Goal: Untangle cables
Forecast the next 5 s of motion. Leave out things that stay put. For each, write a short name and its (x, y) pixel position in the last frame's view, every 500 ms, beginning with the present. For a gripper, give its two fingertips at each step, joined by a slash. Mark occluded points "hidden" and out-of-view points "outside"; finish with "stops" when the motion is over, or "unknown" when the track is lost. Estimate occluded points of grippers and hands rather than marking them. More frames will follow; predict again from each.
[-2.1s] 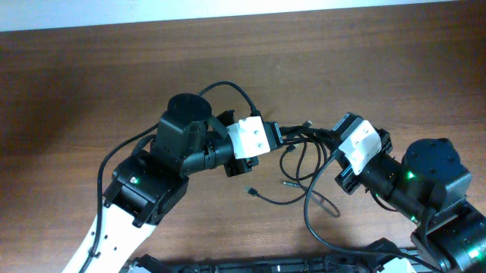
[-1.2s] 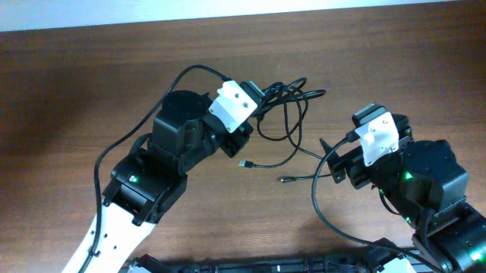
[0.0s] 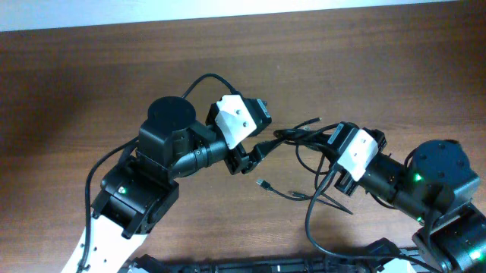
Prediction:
thick black cable with large plugs: (313, 146) (306, 147) (296, 135) (285, 121) (279, 121) (272, 121) (277, 121) (289, 121) (300, 121) (288, 117) (281, 119)
black cable with silver USB plug: (305, 168) (298, 171) (290, 161) (281, 147) (274, 143) (267, 138) (269, 138) (276, 141) (282, 143) (274, 139) (269, 142)
thin black cable with small plugs: (320, 179) (316, 179) (306, 166) (294, 151) (287, 147) (280, 142) (283, 144) (291, 149) (300, 154) (288, 147) (275, 149)
robot's left gripper: (267, 106)/(285, 137) (272, 105)/(286, 129) (291, 130)/(291, 130) (271, 117)/(271, 117) (288, 112)/(288, 112) (254, 85)/(254, 85) (292, 113)/(292, 113) (294, 108)/(294, 108) (252, 97)/(252, 97) (243, 90)/(243, 90) (285, 104)/(285, 104)
robot's right gripper: (310, 136)/(311, 135) (301, 145)/(301, 144) (295, 161)/(311, 130) (309, 159)/(337, 114) (309, 166)/(310, 159) (308, 199)/(314, 150) (295, 172)/(303, 124) (297, 154)/(297, 154) (352, 138)/(352, 138) (366, 139)/(422, 122) (292, 174)/(299, 130)

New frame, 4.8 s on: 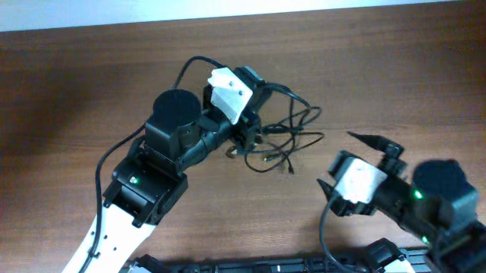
thick black cable with large plugs: (283, 114) (279, 125) (283, 114) (262, 110) (275, 123) (283, 114) (291, 104) (292, 108) (287, 115) (272, 121) (222, 100)
black cable with silver USB plug: (275, 136) (262, 149) (262, 147) (254, 144) (285, 167) (284, 152) (283, 138) (277, 141) (270, 148) (262, 155) (235, 152)
thin black cable with small plugs: (285, 143) (264, 156) (257, 161) (257, 159) (281, 171) (281, 160) (281, 148) (274, 153) (271, 167) (275, 190) (262, 182)
robot's left gripper: (269, 90)/(269, 90) (289, 101)/(289, 101) (290, 91)/(290, 91) (249, 83)/(249, 83) (210, 95)/(210, 95) (247, 104)/(247, 104) (278, 71)/(278, 71) (298, 85)/(298, 85) (288, 84)/(288, 84) (230, 67)/(230, 67) (193, 30)/(201, 33)
robot's right gripper: (321, 178)/(347, 134) (284, 172)/(287, 134) (278, 133)/(278, 132) (283, 134)/(284, 134) (344, 125)/(344, 124) (395, 97)/(401, 96) (348, 148)/(394, 126) (292, 185)/(294, 150) (295, 163)/(295, 163) (342, 164)/(342, 163) (355, 167)/(373, 147)

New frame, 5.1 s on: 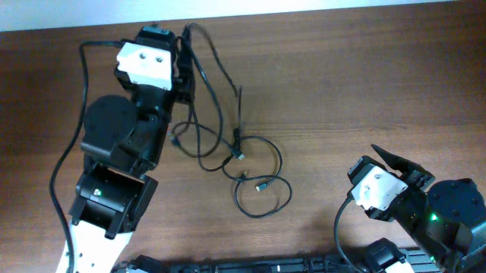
thick black cable with large plugs: (209, 95) (226, 158) (228, 167) (228, 167) (228, 167) (228, 167) (228, 165) (251, 155) (335, 139) hidden (452, 162)
black cable with silver USB plug: (228, 152) (253, 160) (257, 161) (257, 161) (257, 161) (257, 161) (256, 161) (252, 163) (263, 155) (269, 151) (269, 152)
thin black cable with small plugs: (258, 180) (257, 174) (257, 173) (257, 173) (257, 173) (257, 173) (255, 173) (252, 176) (264, 170) (270, 169) (270, 170)
robot's left gripper: (157, 27)/(188, 33) (128, 93)/(174, 100) (128, 101)/(171, 106) stops
robot's right gripper: (355, 167)/(373, 147) (346, 171)/(379, 138) (266, 180)/(287, 156) (260, 190)/(292, 183) (251, 174)/(279, 191) (238, 195)/(253, 201) (246, 195)/(246, 195) (273, 150)/(273, 150) (384, 110)/(384, 110) outside outside

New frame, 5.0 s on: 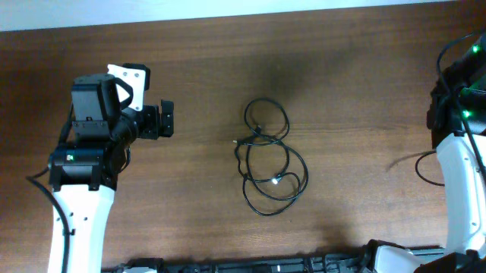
thick black cable with large plugs: (452, 163) (448, 153) (451, 174) stops
black cable with silver USB plug: (269, 152) (269, 152) (269, 152) (269, 152) (269, 152) (269, 152) (263, 117) (320, 106) (417, 90) (452, 105) (452, 106)
thin black cable with small plugs: (270, 170) (270, 170) (270, 170) (270, 170) (270, 170) (270, 170) (261, 143) (277, 151) (281, 154) stops
robot's right gripper: outside outside outside (481, 131)/outside (295, 139)/(322, 130) (250, 193)/(266, 171) (244, 103)/(245, 103) (327, 67)/(327, 67) outside (464, 75)/outside (347, 59)/(385, 61)

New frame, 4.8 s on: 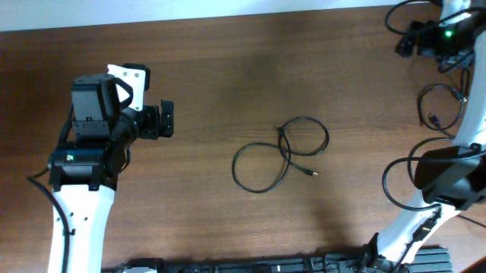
thin black cable with small plugs: (281, 154) (281, 154) (280, 156) (279, 159) (317, 120) (368, 69) stops
robot's right gripper: (398, 48)/(437, 56) (292, 107)/(329, 112) (273, 149)/(306, 156) (268, 146)/(298, 155) (280, 144)/(280, 144) (429, 29)/(429, 29) (393, 79)/(428, 97) (393, 79)/(428, 97) (372, 32)/(414, 49) (363, 128)/(396, 139) (357, 144)/(396, 149)

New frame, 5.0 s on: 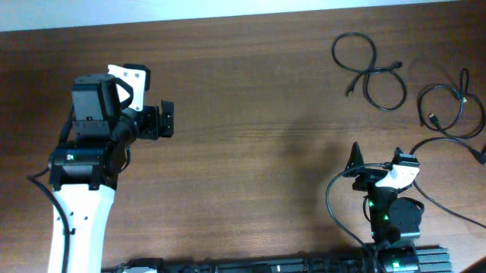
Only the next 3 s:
robot's left gripper: (128, 102)/(172, 106) (128, 102)/(172, 106) (128, 102)/(172, 107) (119, 132)/(167, 136) (133, 159)/(175, 162) stops
robot's right gripper: (357, 144)/(396, 149) (349, 147)/(390, 145) stops

